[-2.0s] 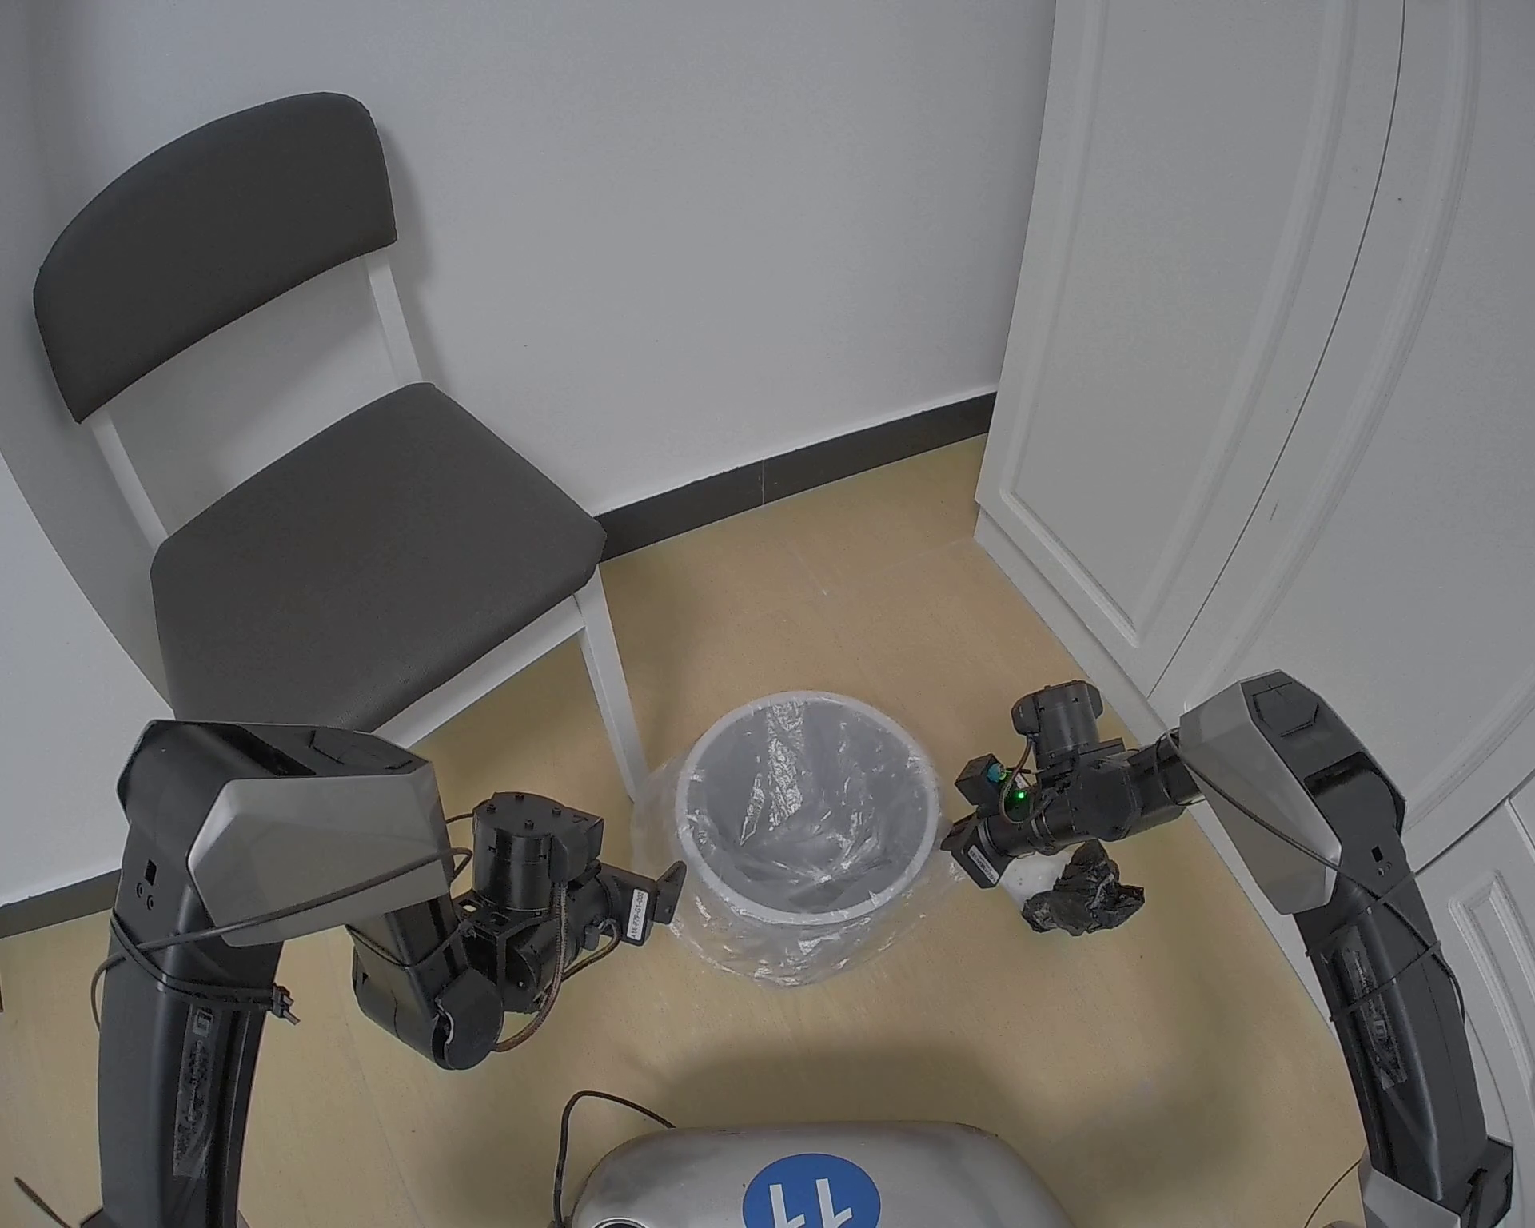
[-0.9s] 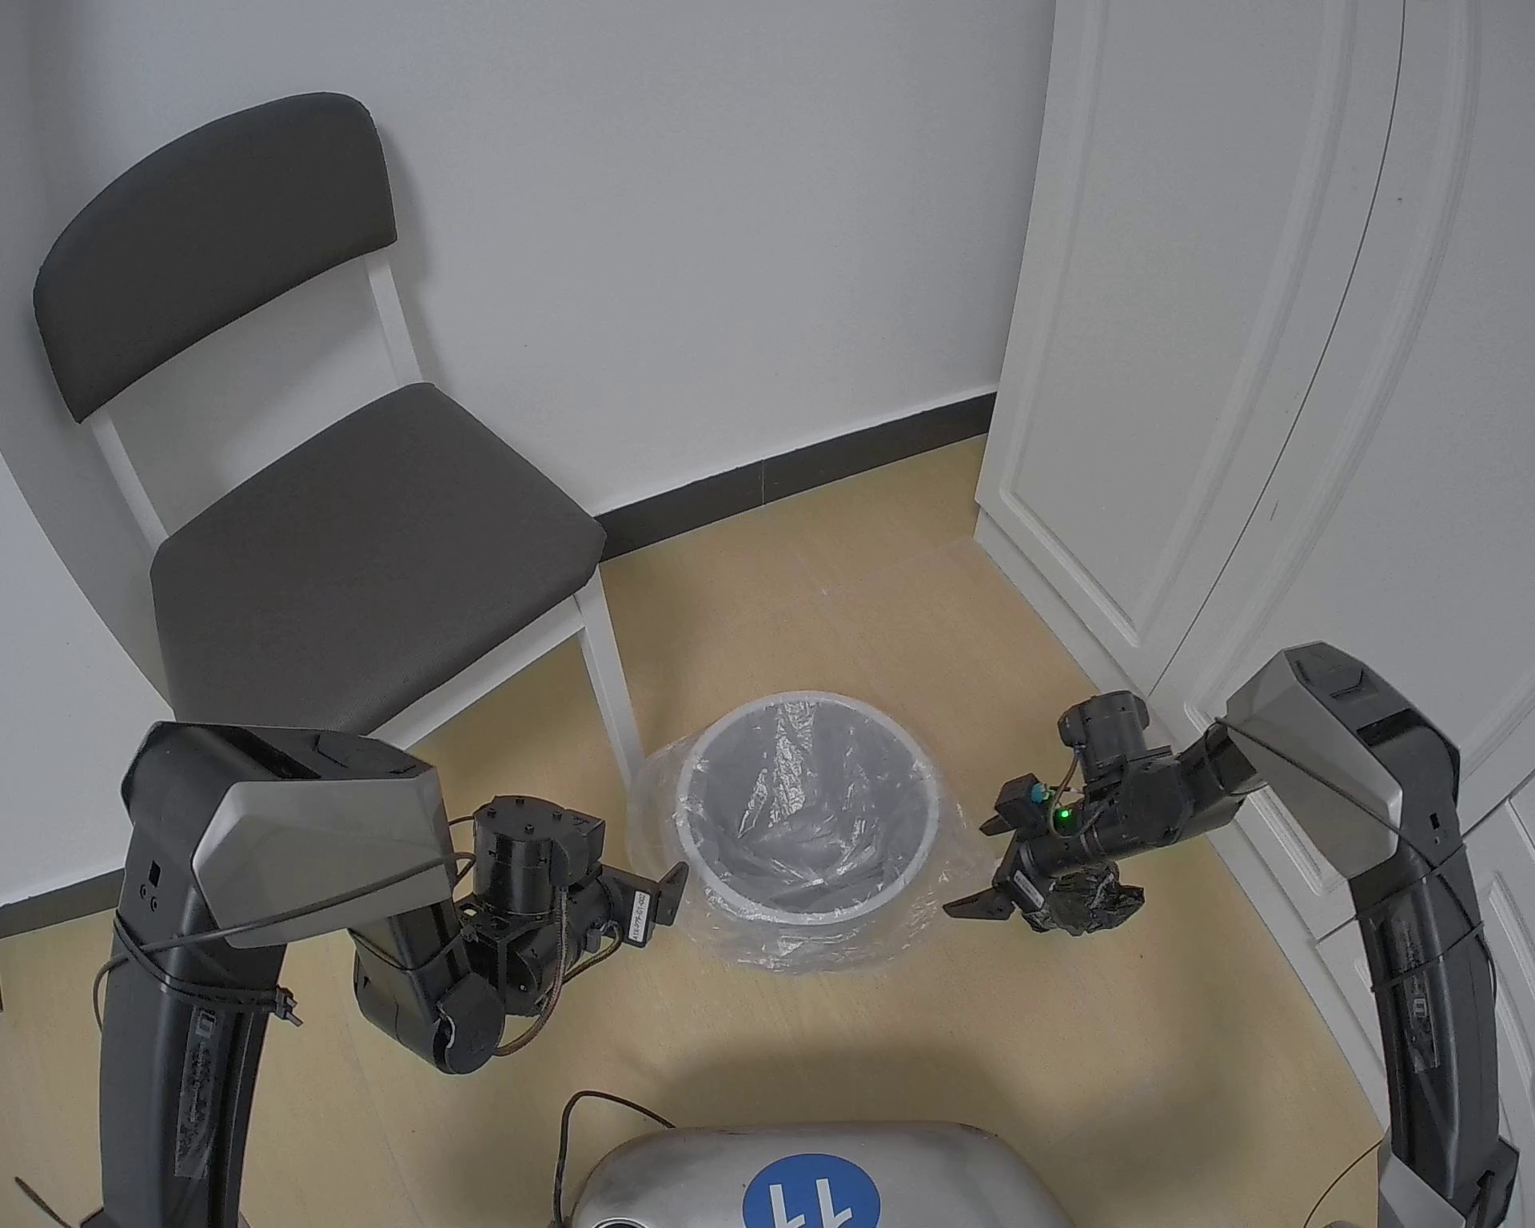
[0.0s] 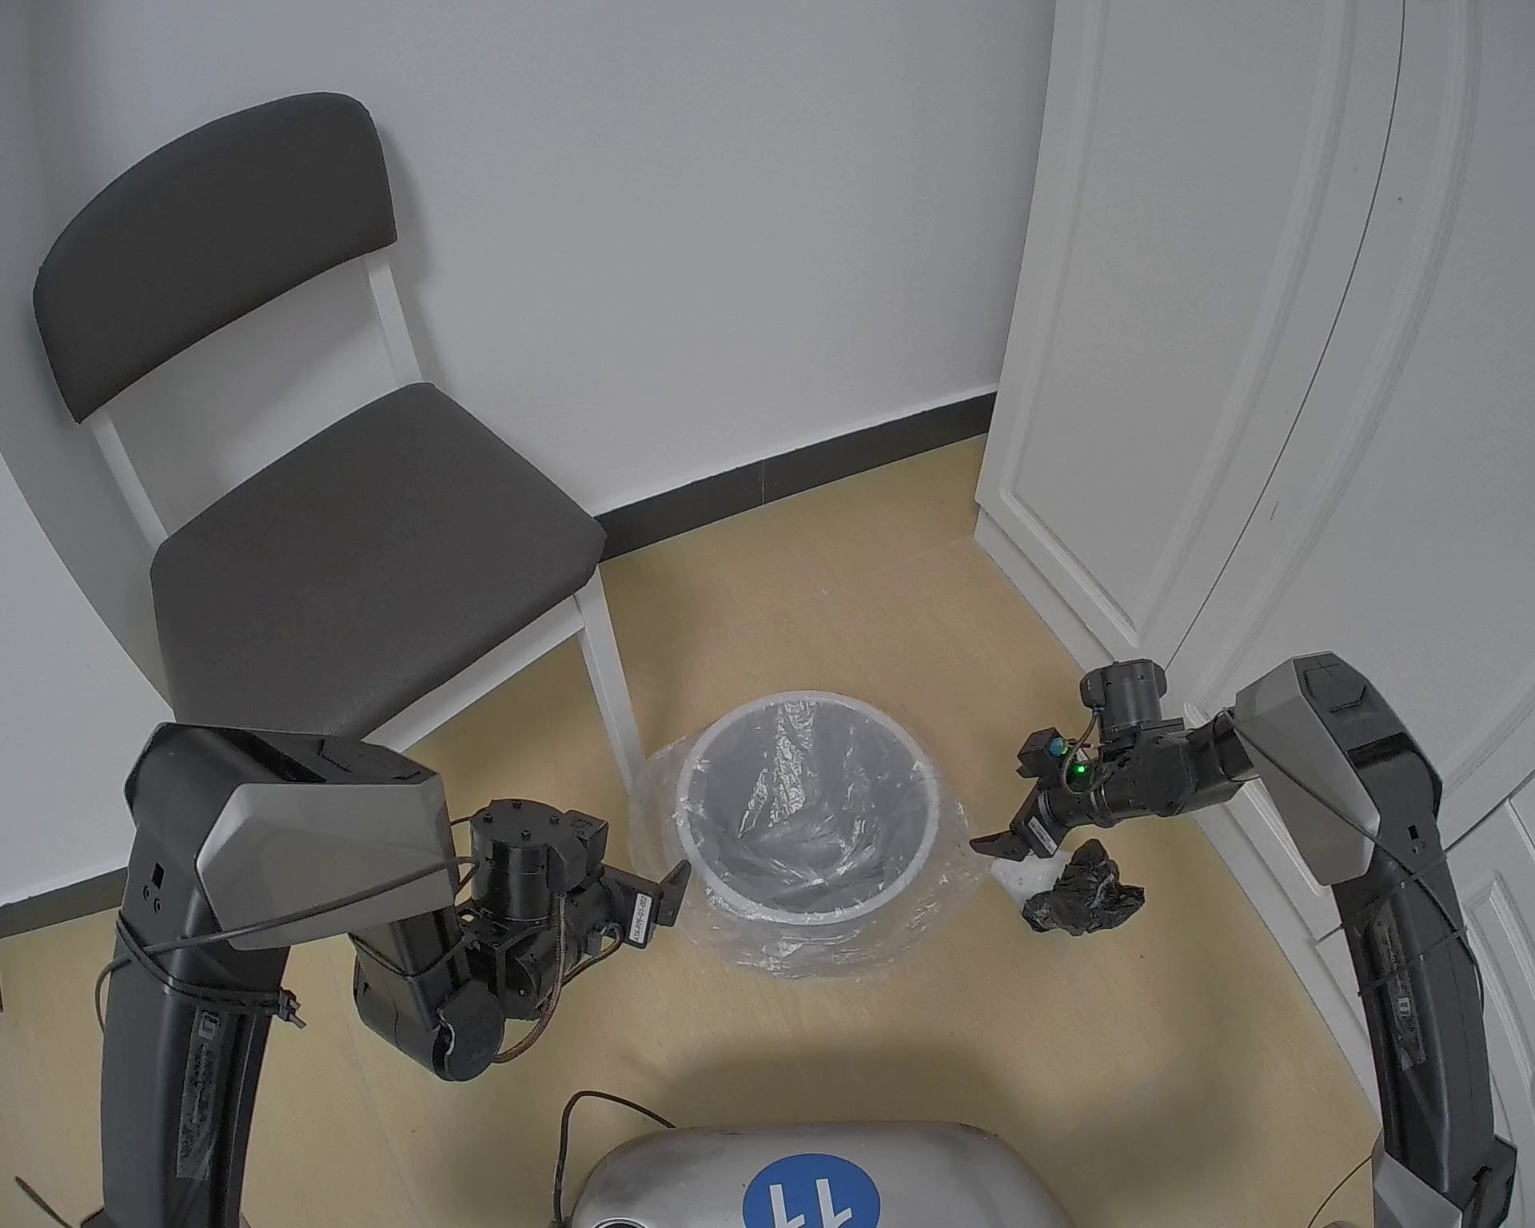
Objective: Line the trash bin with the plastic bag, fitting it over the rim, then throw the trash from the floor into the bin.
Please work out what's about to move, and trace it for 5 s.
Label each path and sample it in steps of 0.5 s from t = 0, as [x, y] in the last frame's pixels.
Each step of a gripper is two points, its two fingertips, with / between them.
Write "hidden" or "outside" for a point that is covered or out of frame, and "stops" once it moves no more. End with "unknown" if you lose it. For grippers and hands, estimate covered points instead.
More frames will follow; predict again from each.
robot's left gripper: [574, 827]/[680, 865] [575, 829]/[680, 866] [577, 828]/[682, 865] [579, 832]/[685, 870] [576, 831]/[685, 874] [562, 806]/[678, 853] [555, 775]/[675, 823] [528, 735]/[658, 788] [485, 689]/[623, 743] [409, 695]/[549, 731] [326, 703]/[462, 722]
robot's right gripper: [976, 841]/[1021, 772] [940, 861]/[987, 796] [919, 848]/[971, 790] [932, 864]/[990, 811] [977, 843]/[1048, 792] [1039, 795]/[1136, 781] [1053, 846]/[1163, 834] [1137, 828]/[1245, 816] [1103, 803]/[1191, 830] [1085, 793]/[1164, 815] [1042, 822]/[1117, 835]

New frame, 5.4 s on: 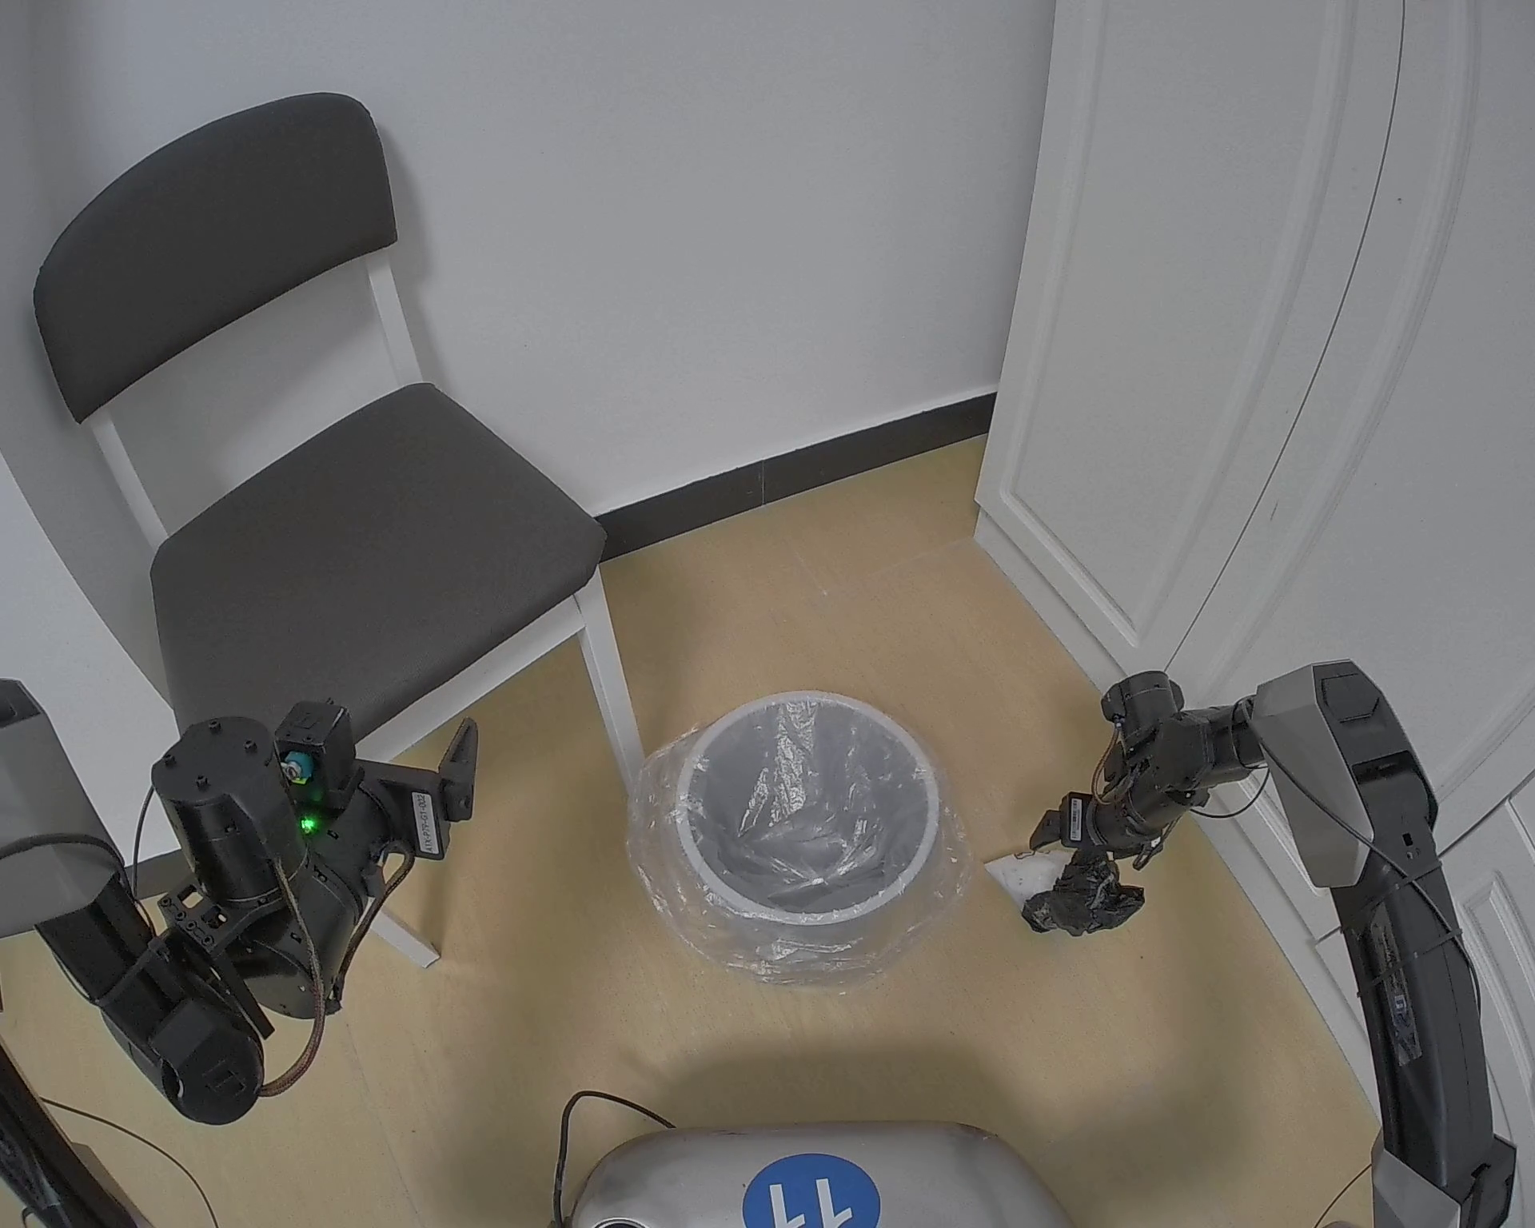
crumpled black plastic: [1084, 892] [1084, 892] [1084, 892] [1079, 895] [1098, 883] [1097, 744] [1096, 606] [985, 579] [851, 629] [810, 727] [808, 788]
white tissue: [1031, 878] [1031, 878] [1031, 878] [1036, 878] [1053, 875] [1054, 724] [1055, 572] hidden hidden hidden [794, 724]
robot's left gripper: [329, 709]/[465, 727] [346, 720]/[481, 741] [348, 721]/[483, 741] [352, 722]/[489, 744] [346, 717]/[485, 739] [341, 655]/[487, 685] [365, 614]/[517, 642] [345, 586]/[502, 615] [311, 554]/[475, 589] [285, 549]/[452, 594] [296, 564]/[462, 613]
robot's right gripper: [1039, 845]/[1116, 853] [1051, 867]/[1129, 868] [1065, 899]/[1144, 893] [1104, 909]/[1108, 909] [1105, 868]/[1109, 869] [1166, 796]/[1171, 797] [1141, 556]/[1145, 558] [983, 516]/[988, 520] [845, 550]/[850, 555] [793, 671]/[797, 676] [794, 754]/[797, 757]

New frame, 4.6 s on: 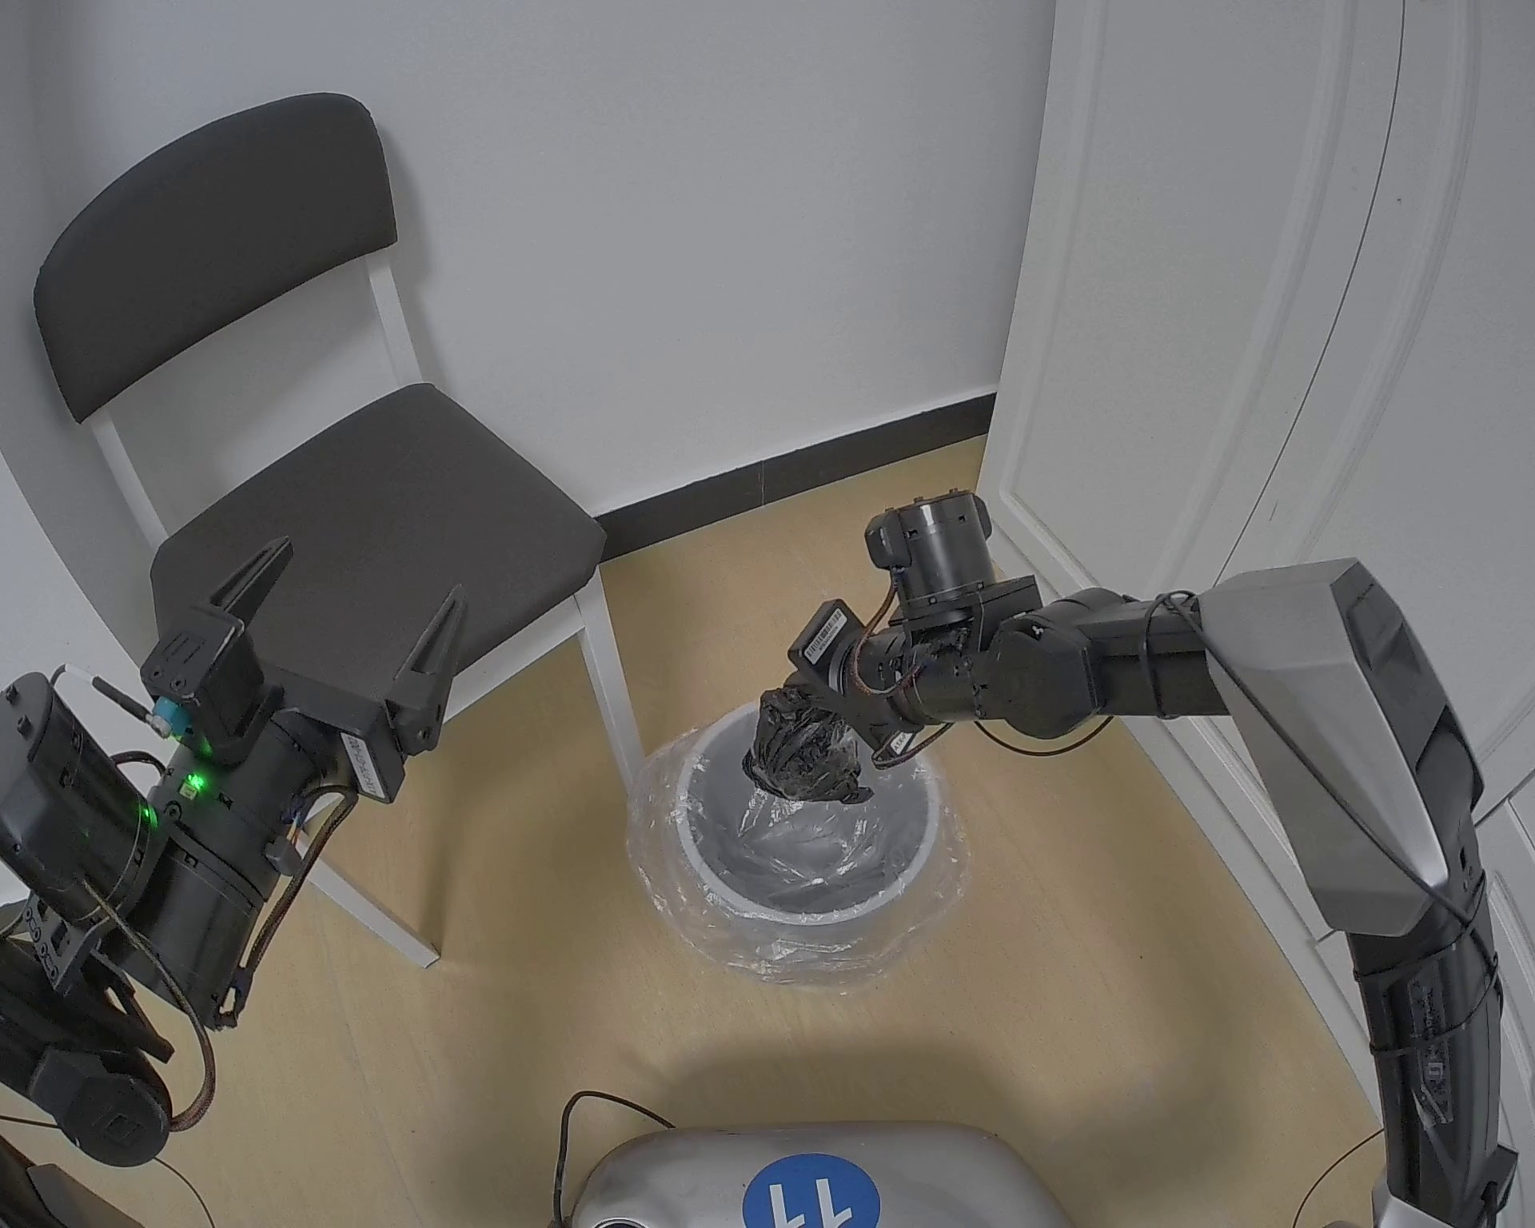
crumpled black plastic: [806, 746] [808, 799] [808, 789] [807, 806] [809, 836] [814, 862] [819, 868] [816, 851] [807, 827] [782, 862] [772, 863]
white tissue: hidden [794, 724] hidden hidden hidden hidden hidden hidden hidden [810, 843] [799, 830]
robot's left gripper: [286, 551]/[453, 597] [296, 564]/[462, 613] [297, 564]/[462, 613] [294, 564]/[460, 613] [294, 565]/[460, 614] [301, 571]/[467, 622] [314, 586]/[478, 639] [316, 587]/[480, 641] [316, 588]/[480, 642] stops
robot's right gripper: [791, 687]/[795, 692] [794, 769]/[798, 773] [784, 764]/[789, 768] [768, 748]/[773, 752] [786, 793]/[790, 796] [785, 833]/[790, 836] [799, 854]/[804, 856] [791, 805]/[796, 808] [779, 774]/[784, 777] [731, 742]/[828, 803] [733, 742]/[837, 794]

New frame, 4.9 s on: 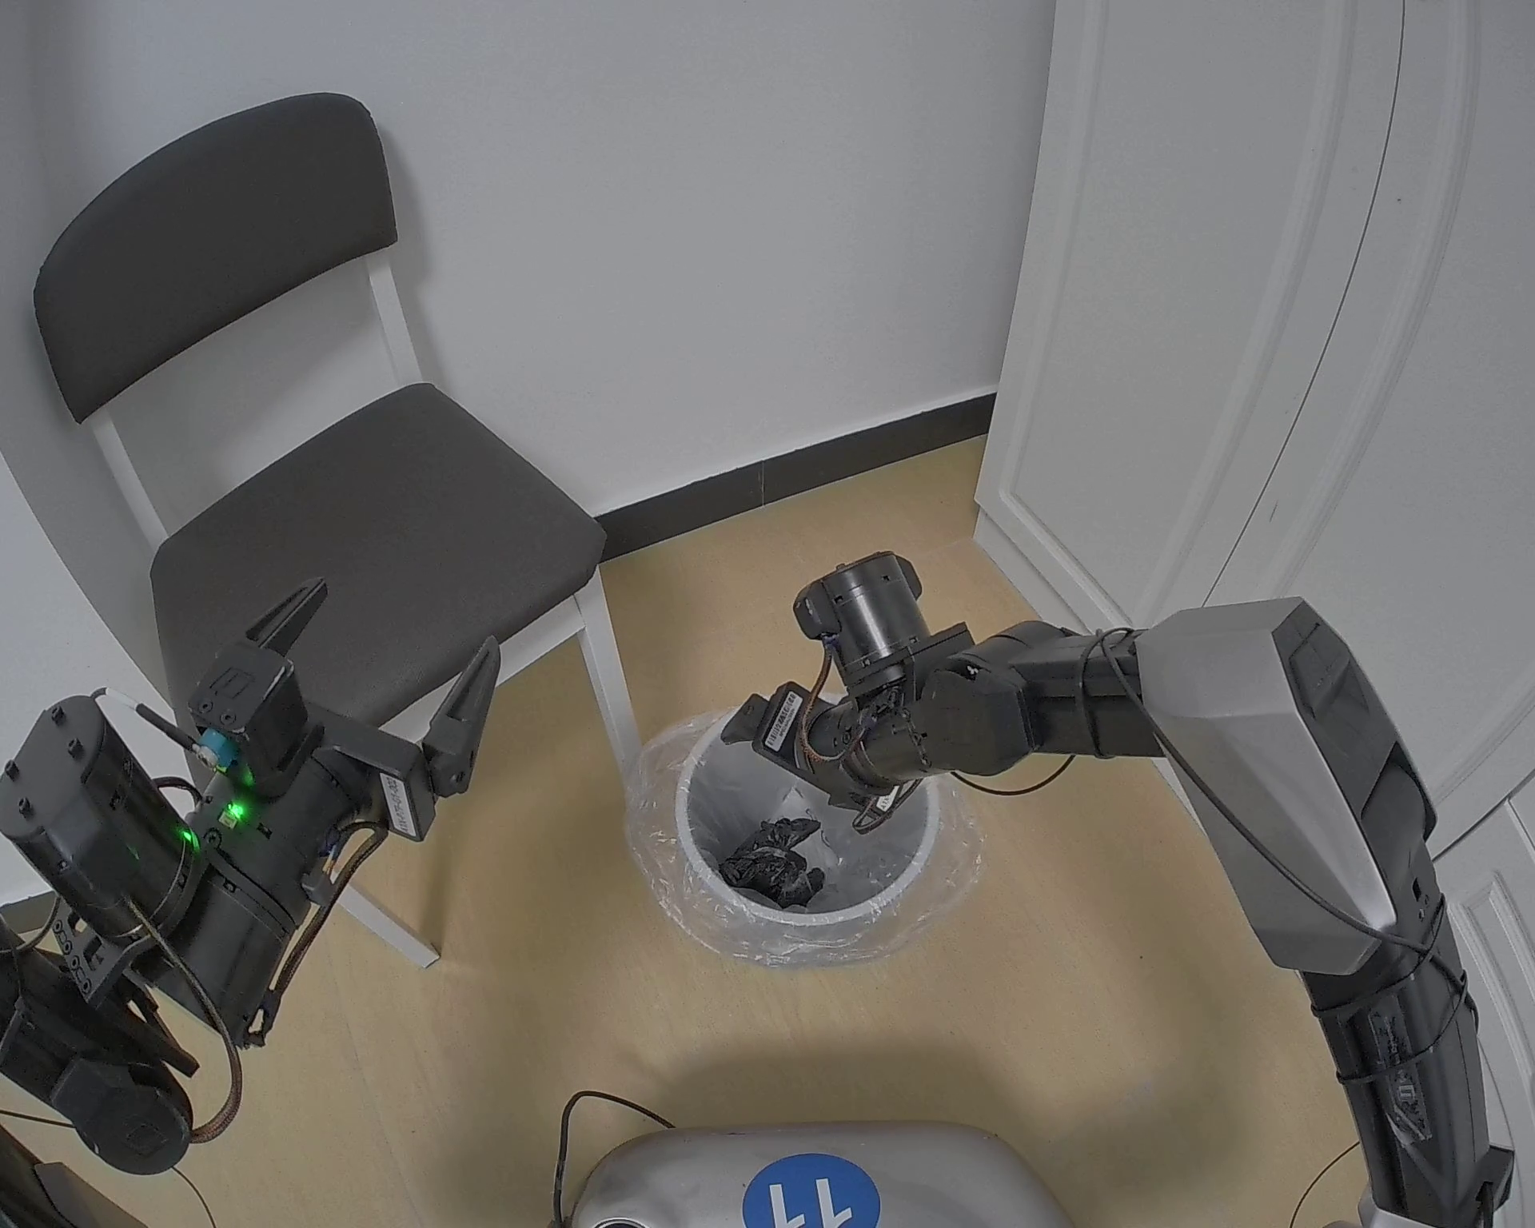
robot's left gripper: [321, 591]/[485, 647] [322, 598]/[486, 655] [299, 584]/[462, 636] [269, 567]/[432, 613] [192, 540]/[346, 576] [56, 468]/[194, 470] [21, 434]/[146, 407] outside/[92, 438] outside/[41, 538] outside outside
robot's right gripper: [730, 738]/[831, 796] [815, 805]/[931, 806] [878, 657]/[989, 631] [1010, 552]/[1115, 497] [1107, 497]/[1226, 452] [1233, 486]/[1344, 469] [1346, 511]/[1440, 513] [1443, 519]/[1521, 535] [1487, 630]/outside outside outside

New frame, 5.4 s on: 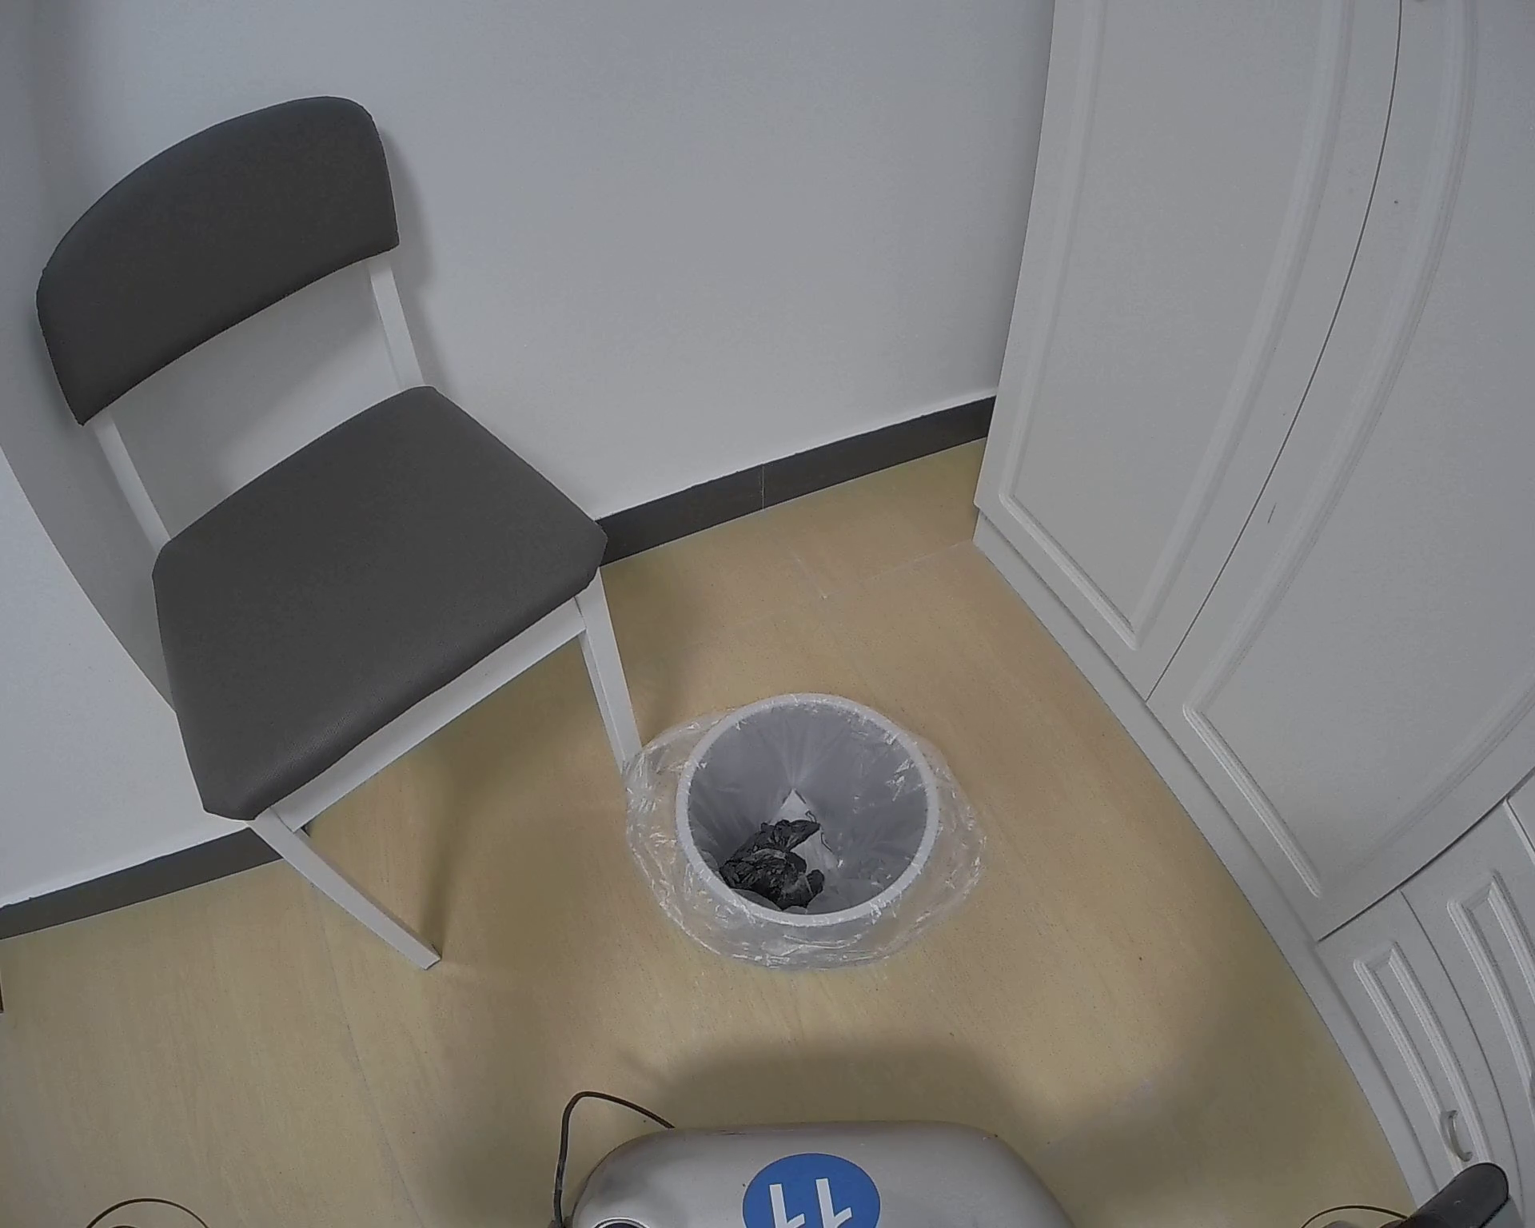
robot's left gripper: outside outside outside outside outside [7, 978]/[101, 1022] [48, 1019]/[143, 1056] [63, 1027]/[167, 1077] stops
robot's right gripper: outside outside outside outside outside outside outside outside [1486, 988]/outside [1452, 1020]/[1533, 968] [1428, 1046]/[1510, 990]

